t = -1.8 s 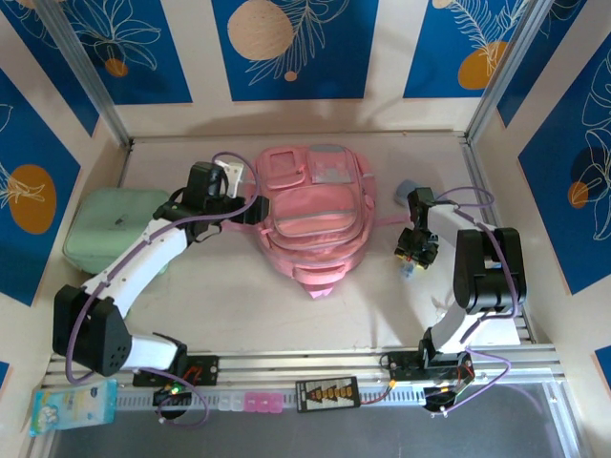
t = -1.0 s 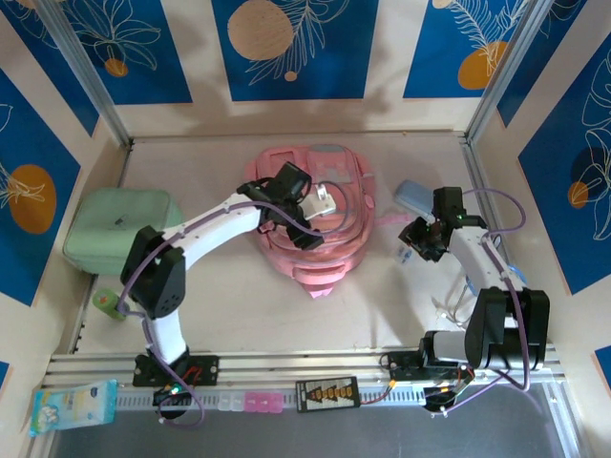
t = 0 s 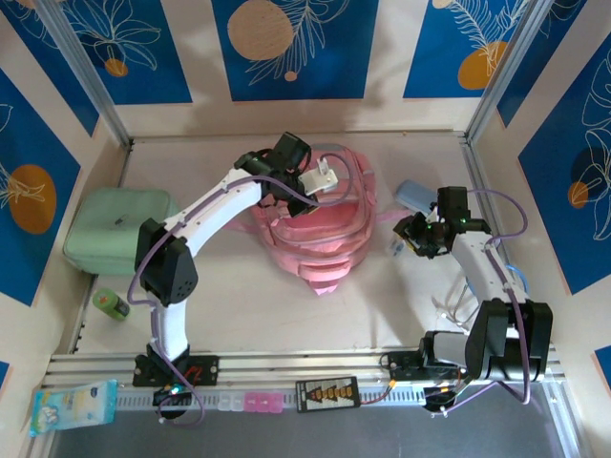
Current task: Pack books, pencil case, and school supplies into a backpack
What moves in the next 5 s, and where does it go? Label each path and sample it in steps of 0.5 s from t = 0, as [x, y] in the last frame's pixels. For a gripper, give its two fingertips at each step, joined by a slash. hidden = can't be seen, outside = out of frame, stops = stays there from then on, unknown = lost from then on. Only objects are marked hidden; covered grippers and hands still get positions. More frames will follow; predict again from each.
small blue and white eraser: [398, 243] [366, 221] hidden hidden hidden hidden hidden hidden hidden hidden hidden
blue pencil case: [425, 202] hidden hidden [426, 200] [426, 200] [426, 200] [426, 200] hidden [426, 200] [421, 207] [407, 220]
robot's left gripper: [315, 204]/[315, 204] [327, 187]/[327, 187] [329, 181]/[329, 181] [327, 173]/[328, 173] [331, 177]/[331, 177] [331, 178]/[331, 178] [327, 176]/[327, 176] [322, 180]/[322, 180] [315, 183]/[315, 183] stops
robot's right gripper: [406, 229]/[415, 239] [381, 196]/[388, 205] [344, 190]/[350, 201] [333, 172]/[341, 191] [340, 181]/[347, 199] [338, 189]/[341, 195] [333, 180]/[337, 188] [397, 177]/[421, 198] [436, 178]/[460, 195] [427, 191]/[450, 206] [413, 206]/[430, 218]

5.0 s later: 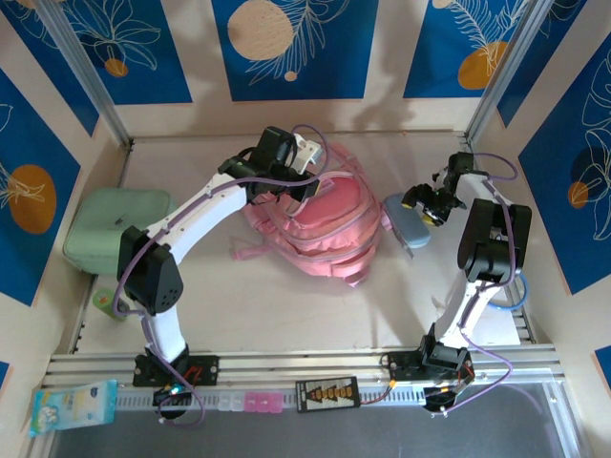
blue pencil case: [407, 220] [395, 233] [394, 232] [394, 220] [374, 204] [335, 203] [323, 194] [320, 191] hidden hidden hidden
robot's left gripper: [316, 184]/[316, 184] [316, 184]/[316, 184] [315, 184]/[315, 184] [318, 185]/[318, 185] [322, 185]/[322, 185] [327, 188]/[327, 188] [326, 184]/[326, 184] [328, 183]/[328, 183] [329, 184]/[329, 184] [325, 187]/[339, 191] [276, 206]/[292, 199]
robot's right gripper: [412, 206]/[430, 218] [402, 223]/[416, 234] [403, 227]/[409, 232] [414, 216]/[418, 219] [375, 206]/[376, 209] [350, 193]/[351, 195] [339, 184]/[340, 186] [334, 182]/[335, 186] [353, 182]/[356, 200] [370, 201]/[377, 213] [348, 182]/[361, 190]

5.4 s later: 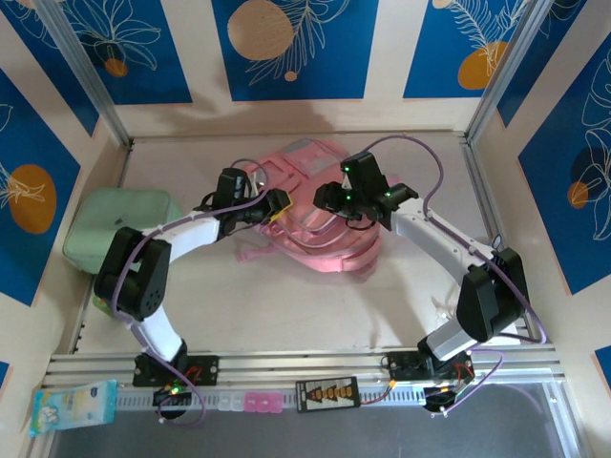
pink backpack: [316, 205] [316, 205] [317, 205] [320, 203] [325, 200] [325, 199] [325, 198] [325, 197] [322, 196] [306, 201] [297, 202]
robot's left gripper: [285, 208]/[292, 201] [283, 214]/[290, 208] [293, 213]/[296, 210] [299, 203]/[299, 203] [305, 197]/[305, 197] [306, 196]/[306, 196] [305, 196]/[305, 196] [304, 196]/[304, 196] [301, 195]/[302, 194] [263, 200]/[272, 190] [262, 211]/[268, 203]
robot's right gripper: [324, 192]/[338, 197] [332, 200]/[344, 206] [332, 202]/[344, 208] [331, 210]/[341, 214] [316, 218]/[327, 225] [316, 207]/[325, 215] [323, 213]/[324, 213] [340, 220]/[341, 220] [353, 213]/[354, 213] [310, 217]/[310, 216] [283, 215]/[283, 215]

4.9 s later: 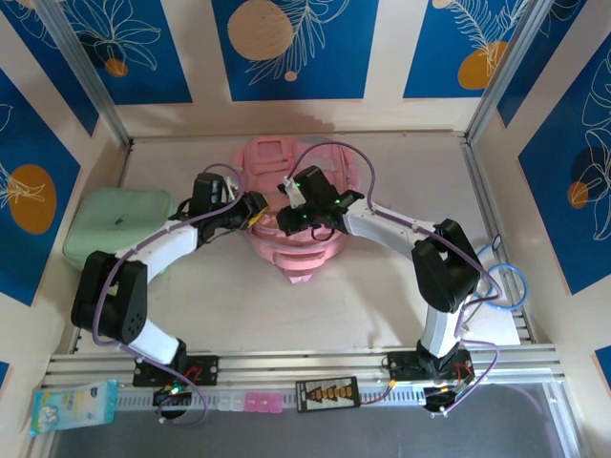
pink backpack: [297, 202] [299, 201] [300, 201] [310, 200] [320, 199] [322, 199] [323, 199] [323, 199] [324, 196] [328, 191] [329, 188]
robot's left gripper: [261, 212]/[268, 203] [267, 205]/[267, 205] [267, 206]/[267, 206] [266, 205]/[266, 205] [272, 197]/[277, 193] [247, 190]/[258, 180] [274, 205]/[280, 197] [280, 201]/[280, 201] [284, 201]/[284, 201] [303, 205]/[303, 205] [295, 209]/[310, 201]
robot's right gripper: [283, 215]/[283, 215] [297, 215]/[297, 215] [326, 215]/[330, 215] [335, 214]/[336, 214] [340, 225]/[341, 225] [295, 228]/[296, 228] [292, 226]/[293, 226] [298, 230]/[299, 230] [327, 221]/[328, 221] [351, 211]/[352, 211] [383, 176]/[406, 186]

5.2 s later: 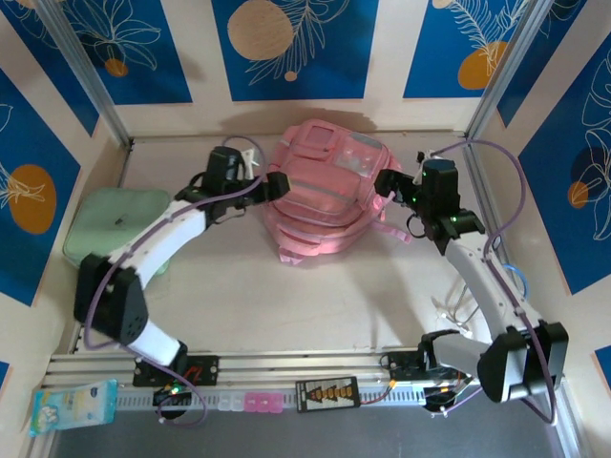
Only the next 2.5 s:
robot's left gripper: [265, 191]/[287, 183] [188, 206]/[223, 203] [174, 222]/[209, 223] [188, 220]/[220, 224] [187, 214]/[219, 218] [187, 215]/[219, 218]
robot's right gripper: [394, 170]/[424, 183] [420, 200]/[454, 215] [413, 214]/[446, 225] [397, 212]/[430, 215] [404, 206]/[436, 212] [404, 208]/[436, 214]

